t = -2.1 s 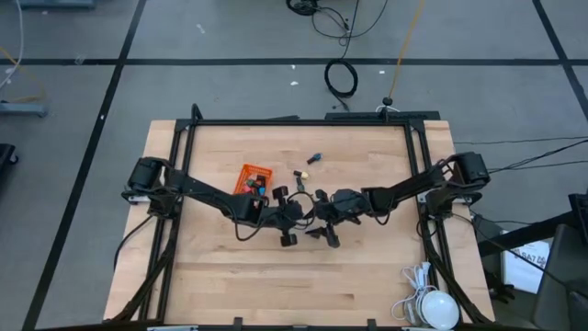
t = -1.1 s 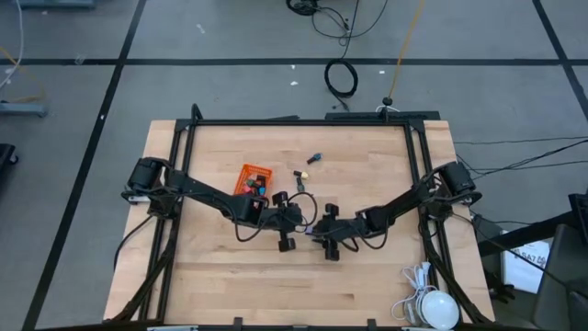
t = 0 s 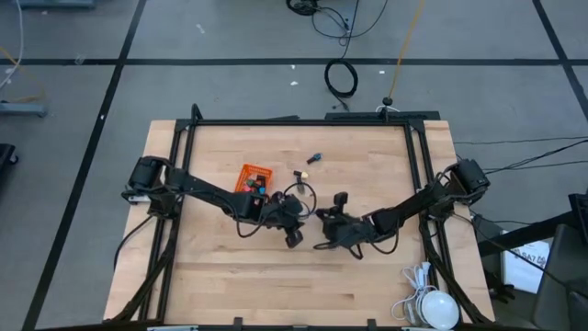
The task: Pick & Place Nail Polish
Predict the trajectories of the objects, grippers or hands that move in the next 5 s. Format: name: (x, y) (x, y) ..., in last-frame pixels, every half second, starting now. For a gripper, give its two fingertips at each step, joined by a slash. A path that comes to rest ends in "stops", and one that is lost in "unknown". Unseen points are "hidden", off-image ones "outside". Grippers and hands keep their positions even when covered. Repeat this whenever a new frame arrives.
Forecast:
robot's left gripper: (302, 217)/(304, 222) (308, 199)/(315, 210) (317, 203)/(322, 213) (319, 207)/(321, 211) (309, 193)/(310, 196) (268, 182)/(271, 184) (252, 185)/(258, 187) (254, 182)/(266, 188) (270, 181)/(279, 190) stops
robot's right gripper: (316, 214)/(316, 211) (315, 208)/(316, 205) (314, 207)/(315, 204) (315, 207)/(316, 204) (316, 209)/(319, 200) (319, 204)/(325, 195) (314, 207)/(318, 197) (311, 197)/(316, 187) (317, 162)/(322, 154) (310, 153)/(314, 146) (315, 170)/(318, 163)

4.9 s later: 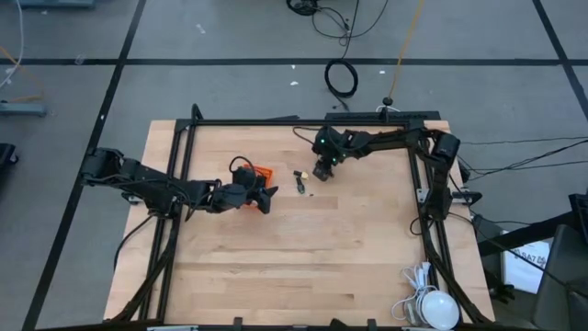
blue nail polish bottle: hidden hidden (328, 176) (323, 177) (315, 178) (307, 182) (299, 186) stops
robot's right gripper: (315, 166)/(319, 159) (324, 172)/(326, 163) (333, 173)/(335, 166) (327, 183)/(327, 171) (324, 184)/(326, 175) (316, 181)/(317, 169) (311, 183)/(311, 172) (307, 199)/(305, 187) (305, 183)/(305, 171) (307, 186)/(306, 176) (312, 190)/(311, 180)

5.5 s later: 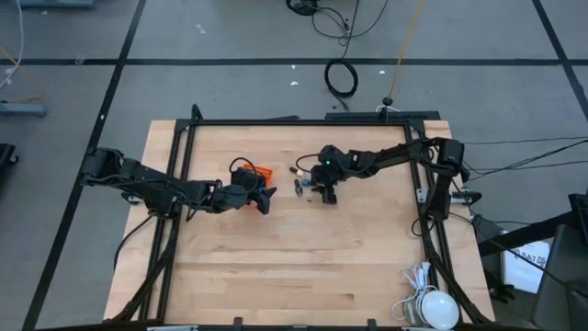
dark green nail polish bottle: (308, 183) (305, 185) (302, 188) (299, 192) hidden hidden hidden hidden hidden (299, 192) (299, 192)
robot's left gripper: (266, 179)/(277, 188) (266, 179)/(277, 188) (269, 184)/(279, 192) (284, 189)/(293, 196) (301, 195)/(308, 202) (310, 197)/(316, 205) (311, 198)/(314, 203) (311, 200)/(313, 202) (311, 200)/(312, 202) (294, 188)/(296, 191) (265, 180)/(267, 182)
robot's right gripper: (314, 190)/(314, 182) (311, 188)/(311, 185) (307, 185)/(307, 183) (307, 193)/(307, 191) (305, 196)/(305, 193) (306, 197)/(306, 194) (306, 200)/(307, 197) (307, 205)/(308, 202) (308, 207)/(309, 202) (313, 210)/(316, 196) (327, 200)/(331, 188)

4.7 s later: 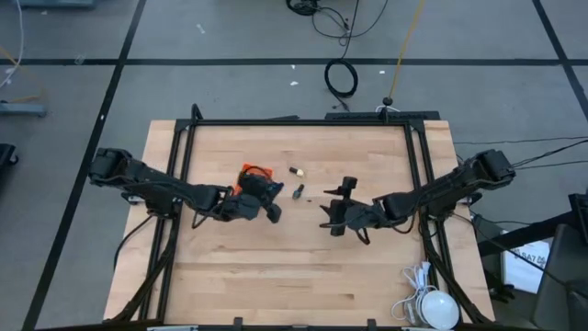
blue nail polish bottle: hidden hidden (272, 244) (266, 229) (258, 212) (250, 194) (249, 193) (251, 196) stops
robot's left gripper: (281, 185)/(283, 187) (260, 181)/(262, 182) (288, 239)/(287, 242) (270, 259)/(267, 263) (287, 221)/(288, 224) (266, 195)/(266, 197) (253, 186)/(255, 189) (252, 179)/(259, 185) stops
robot's right gripper: (320, 205)/(323, 192) (329, 198)/(333, 186) (330, 197)/(335, 185) (330, 197)/(335, 185) (330, 197)/(335, 185) (330, 197)/(335, 185) (330, 195)/(335, 184) (328, 198)/(332, 186) (310, 197)/(312, 186) (298, 197)/(297, 187) (300, 199)/(299, 189)

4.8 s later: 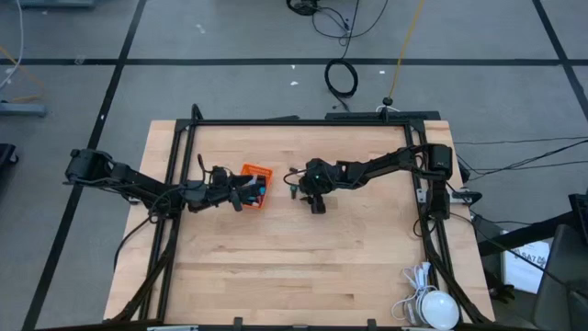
robot's left gripper: (255, 177)/(260, 185) (255, 177)/(260, 186) (254, 178)/(260, 186) (255, 178)/(260, 186) (255, 178)/(260, 186) (255, 179)/(260, 186) (255, 179)/(260, 187) (255, 179)/(260, 187) (255, 179)/(260, 187) (255, 181)/(260, 188) (278, 193)/(283, 200)
robot's right gripper: (300, 199)/(299, 189) (299, 195)/(299, 185) (287, 193)/(288, 180) (289, 188)/(293, 175) (288, 191)/(292, 178) (293, 194)/(296, 180) (298, 196)/(300, 183) (302, 194)/(303, 189) (300, 198)/(300, 192) (294, 204)/(294, 197) (293, 200)/(293, 193)

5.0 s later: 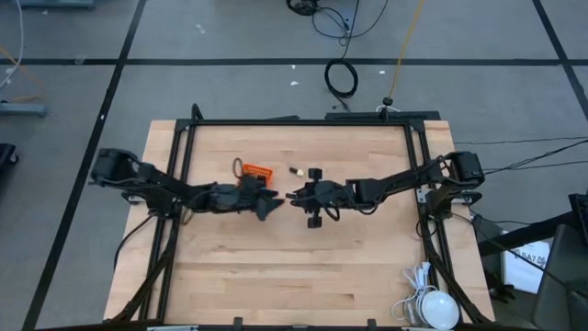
robot's left gripper: (278, 193)/(283, 200) (296, 195)/(303, 202) (297, 194)/(304, 201) (298, 194)/(305, 201) (303, 197)/(307, 205) (305, 202)/(307, 207) (305, 202)/(306, 204) (303, 200)/(303, 202) (271, 187)/(273, 189) (249, 180)/(252, 181) (247, 182)/(256, 185)
robot's right gripper: (293, 200)/(293, 193) (297, 201)/(297, 194) (297, 201)/(297, 194) (298, 202)/(298, 196) (296, 204)/(296, 197) (296, 204)/(296, 197) (298, 208)/(298, 198) (326, 201)/(328, 191) (334, 195)/(337, 186) stops

